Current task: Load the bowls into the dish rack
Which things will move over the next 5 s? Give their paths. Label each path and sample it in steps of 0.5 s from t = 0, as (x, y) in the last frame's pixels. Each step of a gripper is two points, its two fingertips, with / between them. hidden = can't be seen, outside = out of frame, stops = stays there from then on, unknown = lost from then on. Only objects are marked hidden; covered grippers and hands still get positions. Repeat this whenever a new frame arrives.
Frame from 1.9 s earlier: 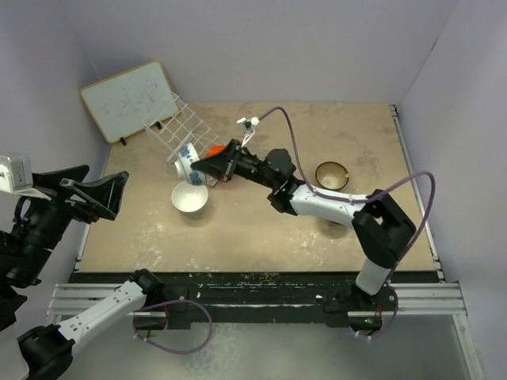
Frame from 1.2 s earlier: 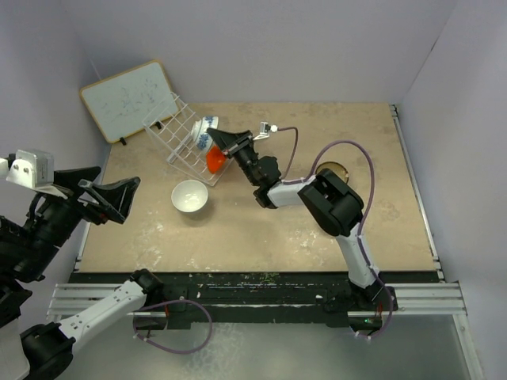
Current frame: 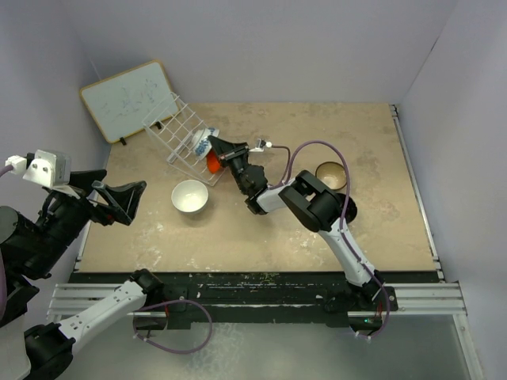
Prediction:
blue and white floral bowl: (205, 142) (208, 145) (209, 146) (212, 149) stops
robot's left gripper: (107, 170)/(144, 181) (109, 170)/(145, 182) (110, 171)/(146, 182) (111, 171)/(147, 183) (110, 172)/(146, 184) (110, 172)/(146, 184) (114, 174)/(149, 185) (116, 172)/(151, 183) (116, 172)/(151, 182) (121, 173)/(156, 183) (118, 175)/(152, 185)
robot's right gripper: (210, 136)/(210, 136) (213, 138)/(213, 138) (214, 139)/(214, 139) (216, 144)/(216, 144) (216, 142)/(216, 145) (219, 145)/(220, 151) (228, 151)/(229, 157) (237, 152)/(238, 157) (260, 141)/(274, 147) (304, 172)/(324, 177) (308, 175)/(322, 177)

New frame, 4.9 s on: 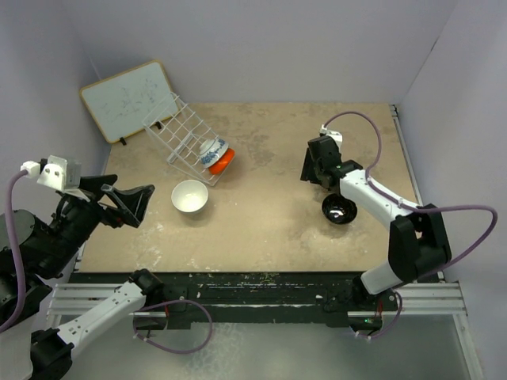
brown patterned bowl: (332, 176) (332, 176) (332, 176) (332, 176) (330, 171) (293, 144) (222, 124) (206, 126) (190, 125) (195, 135) (199, 139)
robot's left gripper: (118, 175)/(152, 185) (118, 177)/(152, 185) (119, 178)/(153, 186) (115, 181)/(150, 189) (113, 184)/(147, 192) (104, 180)/(139, 188) (96, 175)/(131, 184) (94, 178)/(130, 187) (90, 180)/(126, 189) stops
robot's right gripper: (307, 174)/(322, 177) (310, 173)/(321, 175) (314, 173)/(320, 173) (316, 173)/(318, 173) (318, 172)/(318, 172) (292, 128)/(292, 128) (229, 118)/(229, 118) (209, 121)/(209, 121) (196, 120)/(196, 120) (201, 132)/(201, 132) (204, 133)/(204, 133)

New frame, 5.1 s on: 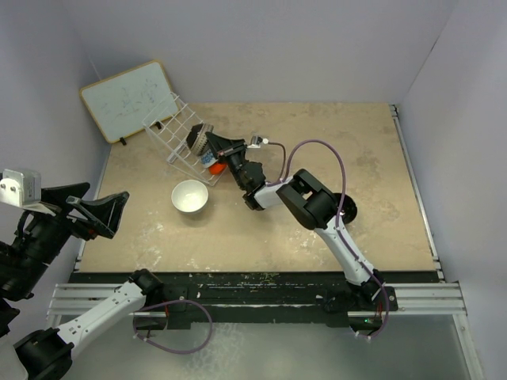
robot's left gripper: (90, 183)/(126, 192) (90, 183)/(126, 192) (91, 183)/(127, 192) (90, 184)/(126, 193) (89, 185)/(125, 193) (92, 184)/(128, 192) (94, 184)/(129, 192) (100, 187)/(134, 196) (99, 190)/(132, 199) (97, 192)/(130, 199) (97, 195)/(129, 202)
robot's right gripper: (206, 134)/(206, 134) (208, 136)/(208, 136) (211, 141)/(210, 143) (216, 146)/(215, 150) (222, 154)/(222, 158) (239, 146)/(239, 151) (275, 153)/(290, 162) (308, 191)/(328, 199) (316, 206)/(333, 213) (321, 206)/(329, 209) (323, 205)/(326, 206)

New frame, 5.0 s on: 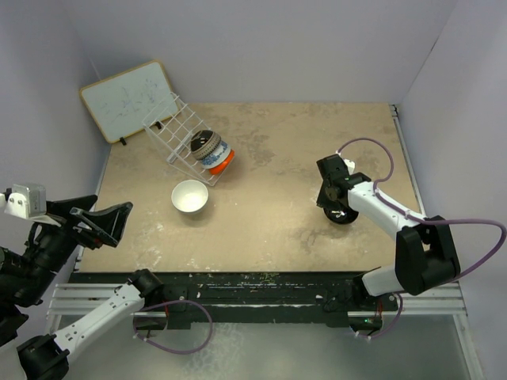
tan bowl with black interior: (341, 208) (341, 209) (305, 182) (239, 134) (195, 107) (189, 115) (188, 124) (193, 134) (195, 136) stops
robot's left gripper: (97, 195)/(129, 202) (93, 198)/(125, 205) (93, 198)/(125, 205) (87, 191)/(120, 199) (79, 188)/(112, 197) (82, 187)/(116, 196) stops
robot's right gripper: (323, 205)/(326, 206) (323, 207)/(326, 208) (320, 193)/(320, 193) (251, 131)/(251, 131) (198, 105)/(198, 105) (195, 113)/(195, 113) (191, 123)/(191, 123) (197, 130)/(197, 130) (198, 130)/(197, 131) (204, 133)/(204, 137) (206, 135)/(206, 140)

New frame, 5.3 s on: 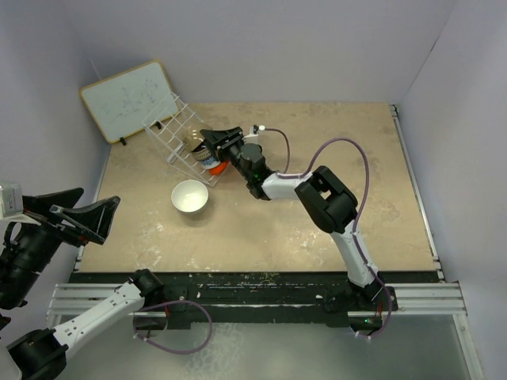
plain white bowl: (190, 196) (190, 196) (190, 196) (190, 196) (190, 196) hidden hidden (190, 191) (190, 191) (192, 190) (178, 168)
robot's left gripper: (83, 188)/(116, 196) (79, 189)/(112, 197) (76, 190)/(109, 197) (77, 190)/(110, 197) (63, 189)/(95, 196) (61, 191)/(93, 198) (58, 194)/(90, 199) (56, 194)/(88, 198) stops
robot's right gripper: (201, 132)/(203, 140) (199, 132)/(202, 140) (205, 139)/(208, 147) (206, 143)/(211, 150) (182, 182)/(196, 179) (180, 221)/(193, 210) (181, 217)/(192, 204) (175, 209)/(183, 196) (178, 205)/(183, 197) (183, 204)/(183, 204) (168, 177)/(169, 177)

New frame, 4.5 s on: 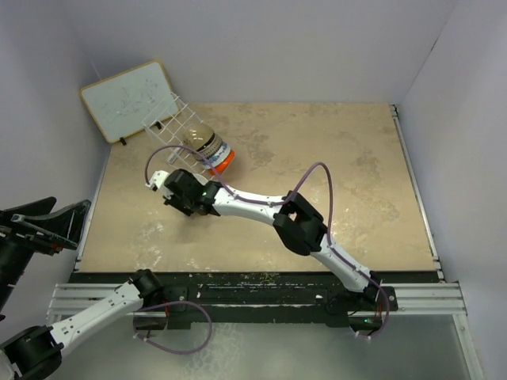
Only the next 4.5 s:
plain white bowl: (193, 190) (177, 165) (177, 120) (182, 108) (182, 109) (183, 120) (182, 125) (184, 125) (189, 128) (190, 129)
robot's left gripper: (55, 197)/(87, 200) (52, 196)/(84, 200) (45, 192)/(76, 198) (41, 192)/(72, 199) (42, 192)/(72, 199) (43, 194)/(74, 201) (41, 195)/(71, 203) stops
robot's right gripper: (183, 205)/(183, 204) (169, 167)/(169, 167) (179, 116)/(179, 116) (185, 98)/(185, 98) (185, 101)/(185, 101) (185, 111)/(185, 111) (184, 116)/(184, 116) (187, 115)/(187, 115) (191, 119)/(190, 121) (192, 119)/(191, 123)

